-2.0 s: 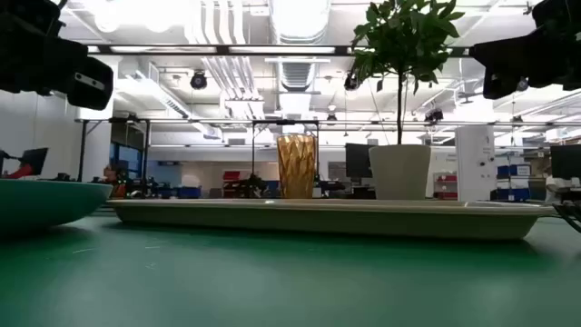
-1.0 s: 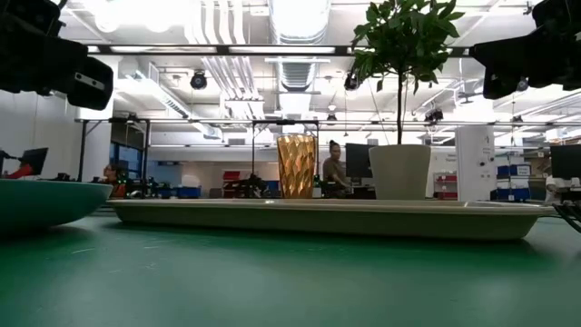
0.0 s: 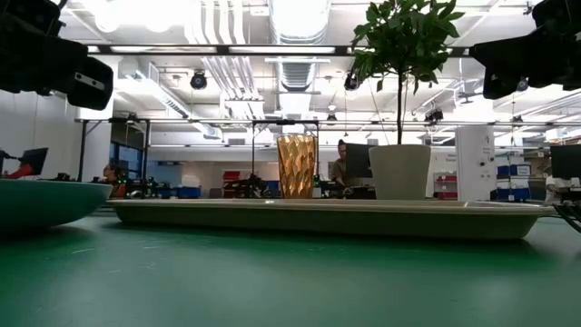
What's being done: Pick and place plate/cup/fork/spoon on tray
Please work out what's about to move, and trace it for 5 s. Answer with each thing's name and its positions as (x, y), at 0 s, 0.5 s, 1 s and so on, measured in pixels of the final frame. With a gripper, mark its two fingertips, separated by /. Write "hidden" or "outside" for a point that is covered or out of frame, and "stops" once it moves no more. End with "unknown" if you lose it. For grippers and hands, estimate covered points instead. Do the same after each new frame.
teal plate: (9, 205) (9, 205) (9, 205) (9, 205) (9, 205) (9, 205) (9, 205) (9, 205) (9, 205) (11, 204) (33, 170)
robot's left gripper: (81, 61)/(81, 61) (82, 61)/(82, 61) outside outside (162, 51)/(162, 51) (89, 133)/(89, 133) (43, 162)/(38, 162) (53, 174)/(32, 177) (55, 191)/(35, 196) (35, 205)/(27, 206) (51, 165)/(50, 164)
robot's right gripper: (470, 64)/(470, 64) (470, 64)/(470, 64) (470, 55)/(470, 55) (470, 44)/(470, 45) (470, 38)/(469, 39) (462, 46)/(462, 46) stops

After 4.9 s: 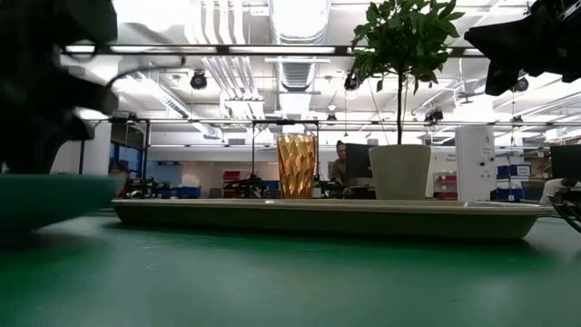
teal plate: (18, 201) (91, 47) (222, 122) (267, 166) (253, 179) (254, 190) (255, 195) stops
robot's left gripper: (35, 187)/(33, 187) (141, 78)/(141, 77) (209, 102)/(209, 102) (213, 153)/(213, 153) (186, 166)/(186, 166) (182, 182)/(188, 182) (212, 157)/(217, 156) (272, 76)/(273, 75) (265, 86)/(265, 85) (266, 76)/(266, 77) (258, 46)/(259, 45)
robot's right gripper: (462, 46)/(462, 46) (462, 46)/(462, 46) (462, 46)/(462, 46) (462, 46)/(462, 46) (462, 46)/(462, 46) (462, 46)/(462, 47) (462, 48)/(462, 48) (460, 65)/(460, 65) (446, 87)/(446, 87) (420, 82)/(420, 82) (386, 88)/(386, 88)

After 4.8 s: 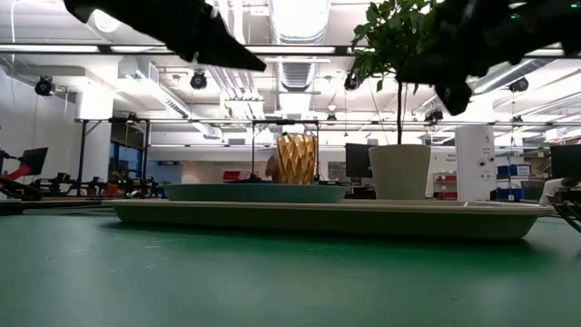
metal utensil: hidden hidden hidden hidden hidden hidden hidden (464, 162) (413, 184) (387, 197) (387, 208)
robot's left gripper: (262, 65)/(263, 65) (251, 36)/(251, 34) (251, 35)/(251, 33) stops
robot's right gripper: (396, 74)/(396, 74) (424, 136)/(424, 136) (540, 178)/(540, 178) (542, 202)/(542, 202) (545, 206)/(553, 204) (551, 212)/(553, 211) (548, 172)/(548, 172) (432, 135)/(432, 135) (403, 187)/(403, 187) (393, 196)/(398, 196) (413, 170)/(418, 169)

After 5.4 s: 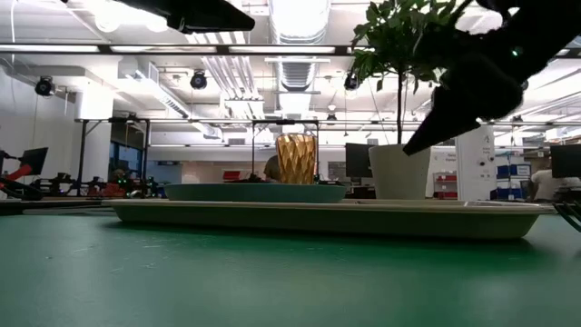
teal plate: (255, 195) (255, 195) (255, 195) (255, 195) (252, 195) (245, 195) (228, 195) stops
beige tray: (325, 218) (325, 218) (325, 218) (325, 218) (320, 218) (309, 219) (283, 219) (283, 219) (283, 219) (284, 219) (289, 219)
metal utensil: (387, 208) (387, 208) (387, 208) (387, 208) (385, 208) (380, 208) (365, 208) stops
robot's left gripper: (252, 26)/(252, 24) (251, 26)/(252, 24) (251, 26)/(252, 24) (251, 26)/(252, 24) (251, 26)/(252, 25) (251, 26)/(252, 25) (239, 57)/(239, 56) (132, 172)/(131, 172) (84, 195)/(84, 195) (85, 207)/(85, 207) (89, 207)/(89, 207)
robot's right gripper: (408, 147)/(408, 147) (411, 165)/(411, 165) (436, 204)/(436, 204) (413, 210)/(413, 210) (423, 203)/(423, 203) (392, 224)/(392, 224) (375, 217)/(375, 217) (374, 216)/(374, 216) (374, 215)/(374, 215) (366, 210)/(366, 210) (367, 212)/(367, 212)

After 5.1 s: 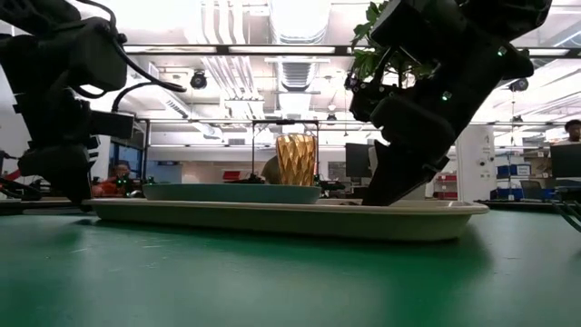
metal utensil: (368, 208) hidden hidden (352, 207) (356, 207) (358, 207) (354, 207) (353, 207) (356, 207) (358, 207) (369, 207)
robot's right gripper: (366, 212)/(366, 212) (335, 217)/(335, 217) (345, 188)/(345, 188) (344, 199)/(344, 199) (359, 205)/(359, 205) (360, 191)/(360, 191) (336, 198)/(336, 198) (339, 210)/(339, 209) (339, 198)/(339, 198) (330, 208)/(330, 208) (345, 200)/(345, 200)

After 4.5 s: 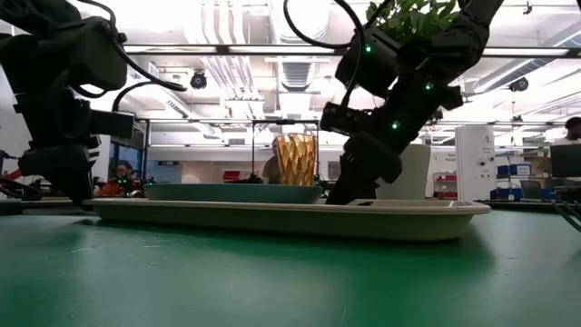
metal utensil: (358, 207) (369, 207) (380, 207) (387, 207) (387, 207) (383, 207) (373, 207) stops
robot's left gripper: (89, 207)/(89, 207) (89, 207)/(89, 207) (89, 207)/(89, 207) (89, 207)/(89, 207) (89, 207)/(89, 207) (89, 207)/(89, 207) (89, 207)/(89, 207) (89, 207)/(89, 207) (84, 209)/(84, 209) (76, 202)/(76, 202) (76, 179)/(76, 179)
robot's right gripper: (330, 208)/(330, 208) (345, 200)/(345, 200) (403, 196)/(403, 196) (393, 195)/(393, 195) (403, 197)/(403, 197) (395, 210)/(395, 209) (381, 203)/(381, 203) (381, 182)/(381, 182) (420, 120)/(420, 120) (570, 144)/(570, 144) outside

